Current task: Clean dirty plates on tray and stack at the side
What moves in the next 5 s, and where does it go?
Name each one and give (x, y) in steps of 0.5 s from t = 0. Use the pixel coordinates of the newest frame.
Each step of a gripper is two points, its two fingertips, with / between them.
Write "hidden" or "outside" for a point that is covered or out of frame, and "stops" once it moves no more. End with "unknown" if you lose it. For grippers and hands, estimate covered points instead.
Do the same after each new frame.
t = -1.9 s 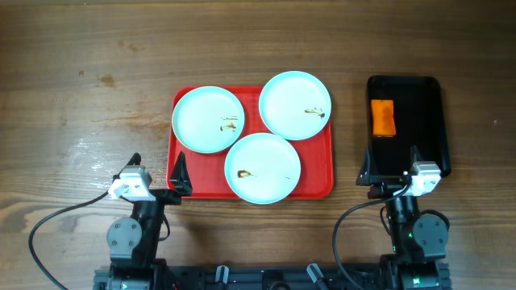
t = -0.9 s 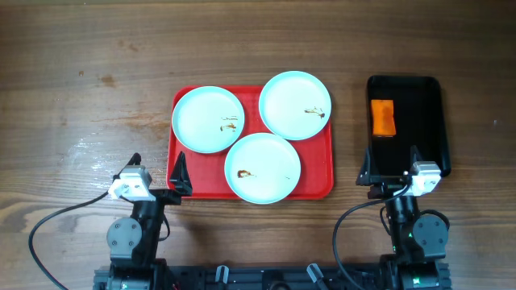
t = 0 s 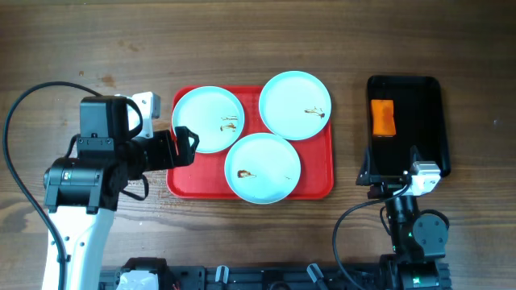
orange sponge: (383, 118) (383, 118) (383, 118) (383, 118) (383, 118) (383, 118) (382, 116) (382, 115) (394, 121) stops
robot's right gripper: (368, 147)/(410, 147) (337, 167)/(364, 159) (341, 121)/(379, 126) (401, 104)/(438, 124) (378, 104)/(409, 111) (386, 114)/(406, 123) (372, 118)/(385, 124) (385, 117)/(390, 120) (398, 125)/(398, 126) (399, 126)/(417, 137) (401, 113)/(425, 128)

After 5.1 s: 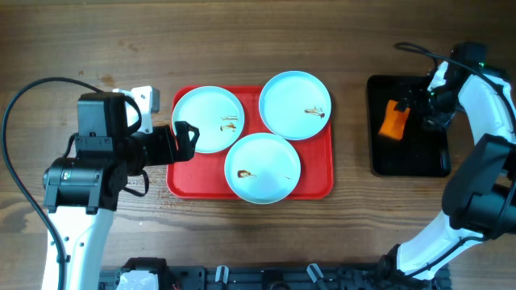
robot's left gripper: (155, 135)/(196, 132) (156, 135)/(197, 132) (158, 135)/(198, 131) (158, 132)/(198, 129) (157, 129)/(198, 125) (170, 126)/(184, 125) (177, 132)/(180, 132) (182, 144)/(200, 141) (194, 150)/(219, 145) (234, 113)/(251, 117) (258, 110)/(276, 116)
robot's right gripper: (395, 109)/(419, 122) (381, 115)/(402, 125) (383, 113)/(402, 122) (393, 122)/(393, 123) (401, 107)/(401, 107) (388, 124)/(389, 124) (398, 118)/(398, 118) (395, 123)/(395, 123) (394, 124)/(395, 124) (391, 127)/(392, 128) (391, 130)/(391, 130)

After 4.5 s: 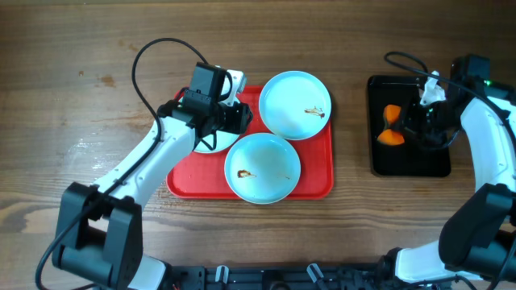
orange sponge: (392, 126) (391, 127) (391, 129) (377, 126) (313, 124) (281, 127) (291, 132) (322, 129) (314, 132) (280, 145) (293, 140)
light blue plate: (294, 105) (294, 105) (294, 105) (297, 121) (294, 127) (292, 130) (292, 131) (295, 133) (295, 133) (292, 131) (294, 128)
light blue plate: (262, 168) (262, 168) (262, 168) (234, 183) (227, 186) (227, 186) (227, 186) (230, 186) stops
robot's left gripper: (234, 113)/(251, 117) (258, 110)/(276, 116) (262, 118)/(273, 120) (267, 119)/(267, 119) (264, 122)/(264, 122) (262, 124)/(262, 124) (261, 125)/(261, 125) (266, 130)/(266, 130) (261, 128)/(261, 128) stops
robot's right gripper: (391, 127)/(392, 128) (391, 130)/(391, 130) (391, 131)/(391, 131) (379, 127)/(379, 127) (312, 125)/(313, 125) (280, 130)/(281, 130) (286, 140)/(287, 140) (331, 141)/(331, 142) (307, 124)/(307, 124) (280, 146)/(280, 146) (283, 146)/(284, 146)

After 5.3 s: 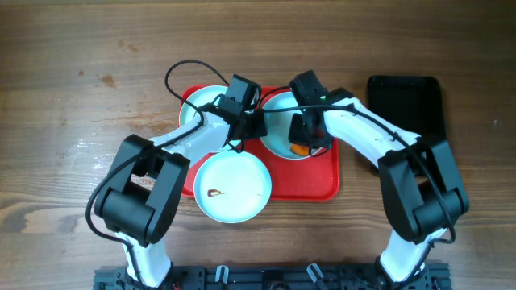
orange sponge: (301, 138) (324, 126) (335, 115) (346, 106) (353, 107) (353, 109) (352, 110) stops
light blue plate: (295, 126) (295, 127) (294, 129) (294, 131) (294, 131) (300, 130) (310, 143) (308, 144) (302, 142) stops
robot's left gripper: (261, 127)/(261, 127) (265, 132)/(265, 132) (261, 131)/(261, 131) (259, 128)/(259, 128) (246, 125)/(263, 125) (267, 142)/(277, 141) (277, 145)/(277, 145) (278, 145)/(278, 145) (263, 129)/(263, 129) (250, 133)/(250, 133) (256, 136)/(261, 136)
robot's right gripper: (306, 142)/(306, 142) (329, 132)/(330, 132) (326, 115)/(326, 115) (357, 103)/(358, 103) (358, 106)/(359, 106) (357, 107)/(358, 107) (357, 109)/(357, 109) stops

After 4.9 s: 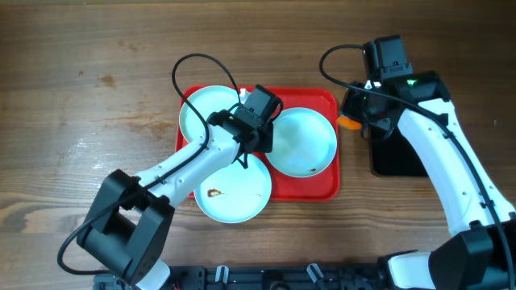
light blue plate: (300, 142) (300, 142) (300, 142) (300, 142) (300, 142) (300, 142) (300, 142) (305, 141) (310, 139) stops
robot's left gripper: (248, 137)/(267, 138) (260, 133)/(269, 134) (256, 136)/(269, 137) (263, 135)/(263, 135) (242, 138)/(280, 141) (267, 136)/(267, 136) (249, 137)/(286, 137) (267, 138)/(267, 138) (246, 140)/(267, 140) (252, 139)/(270, 139) (255, 132)/(279, 132)

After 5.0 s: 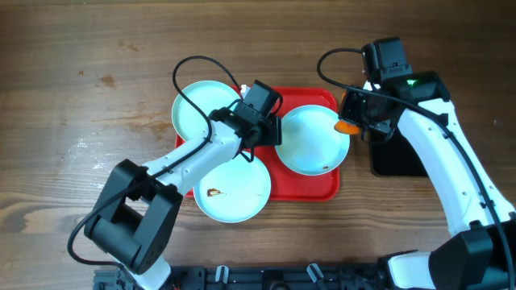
light blue plate: (312, 139) (313, 140) (310, 138) (300, 134) (300, 134) (309, 129) (315, 128) (316, 128) (317, 131) (318, 139) (310, 136)
robot's left gripper: (255, 132)/(279, 132) (274, 139)/(289, 139) (268, 135)/(268, 135) (259, 127)/(259, 127) (263, 125)/(263, 126) (255, 140)/(269, 140) (254, 134)/(278, 135) (271, 129)/(293, 130) (279, 139)/(295, 140) (284, 138)/(284, 138) (270, 128)/(270, 128)

